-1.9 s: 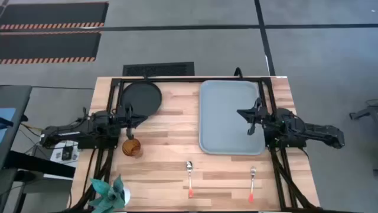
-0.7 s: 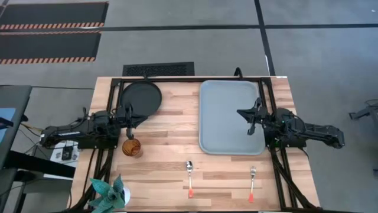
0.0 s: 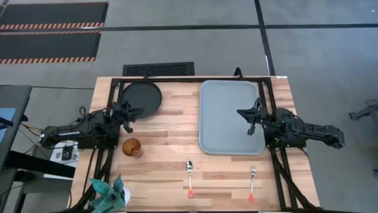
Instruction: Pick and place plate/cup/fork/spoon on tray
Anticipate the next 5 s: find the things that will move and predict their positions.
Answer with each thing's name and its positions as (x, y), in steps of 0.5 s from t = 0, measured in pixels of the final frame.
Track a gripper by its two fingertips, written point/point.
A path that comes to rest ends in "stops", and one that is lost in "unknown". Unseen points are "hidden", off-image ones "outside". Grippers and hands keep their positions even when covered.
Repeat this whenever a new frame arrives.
robot's left gripper: (144, 108)/(144, 108) (143, 100)/(143, 100) (162, 102)/(162, 102) (183, 108)/(183, 108) (198, 113)/(200, 114) (198, 116)/(203, 117) (199, 117)/(203, 118) (199, 114)/(199, 114) (199, 113)/(200, 113) (197, 113)/(202, 113) (200, 117)/(204, 117)

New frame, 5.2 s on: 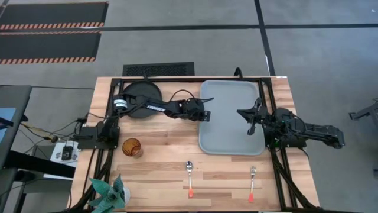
grey-blue tray: (232, 117) (226, 126) (219, 127) (212, 125) (206, 123) (200, 120) (202, 122) (204, 123) stops
spoon with orange handle: (190, 179) (190, 179) (190, 179) (187, 175) (184, 171) (181, 167) stops
robot's left gripper: (201, 117)/(205, 117) (200, 112)/(201, 113) (194, 109)/(195, 110) (191, 104)/(191, 104) (185, 95)/(185, 95) (190, 91)/(190, 91) (194, 93)/(195, 94) (195, 91)/(195, 92) (198, 96)/(198, 97) (198, 93)/(198, 96) (197, 90)/(198, 94)

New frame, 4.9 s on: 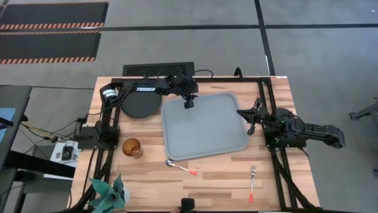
grey-blue tray: (205, 126) (205, 126) (205, 126) (205, 126) (205, 126) (205, 126) (206, 126) (203, 133) (200, 131) (197, 129) (198, 128)
robot's left gripper: (197, 92)/(197, 96) (196, 92)/(196, 92) (194, 116)/(194, 116) (179, 128)/(179, 128) (160, 127)/(164, 127) (161, 126)/(165, 126) (164, 129)/(167, 129) (164, 127)/(165, 127) (161, 125)/(162, 125) (158, 125)/(159, 125) (158, 125)/(160, 125)

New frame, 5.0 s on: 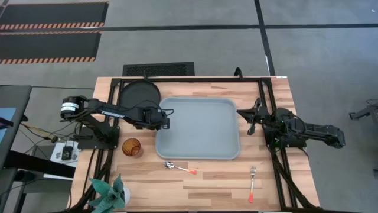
robot's left gripper: (158, 125)/(160, 125) (158, 128)/(161, 128) (161, 125)/(165, 126) (158, 116)/(159, 117) (155, 118)/(156, 119) (152, 112)/(155, 117) (151, 113)/(153, 116) (152, 114)/(152, 114) (145, 114)/(148, 118) (148, 114)/(149, 115) (144, 110)/(144, 110)

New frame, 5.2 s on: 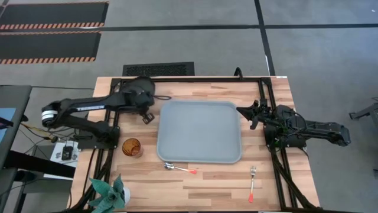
black round plate: (137, 95) (164, 103) (190, 121) (194, 127) (199, 129) stops
robot's left gripper: (147, 107)/(147, 107) (171, 117)/(171, 117) (192, 137)/(192, 137) (205, 144)/(205, 144) (210, 146)/(210, 146) (210, 147)/(210, 147) (211, 146)/(212, 148) (212, 143)/(212, 143) (214, 144)/(214, 145) (212, 146)/(214, 148) (215, 142)/(218, 145)

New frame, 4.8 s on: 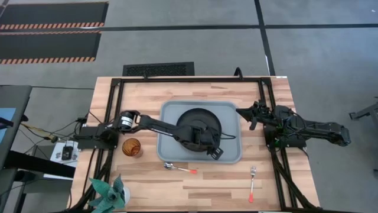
robot's left gripper: (213, 145)/(216, 147) (214, 135)/(214, 135) (187, 123)/(187, 123) (150, 114)/(150, 114) (149, 117)/(149, 117) (150, 121)/(150, 121) (151, 122)/(151, 122) (151, 121)/(151, 121) (150, 121)/(150, 121) (136, 137)/(136, 137) (132, 154)/(132, 154)
robot's right gripper: (236, 110)/(236, 109) (237, 114)/(237, 113) (240, 114)/(240, 114) (245, 122)/(245, 122) (243, 119)/(243, 119) (236, 117)/(236, 117) (234, 116)/(235, 116) (238, 115)/(238, 115) (231, 116)/(231, 116) (228, 115)/(228, 115) (219, 127)/(219, 127)

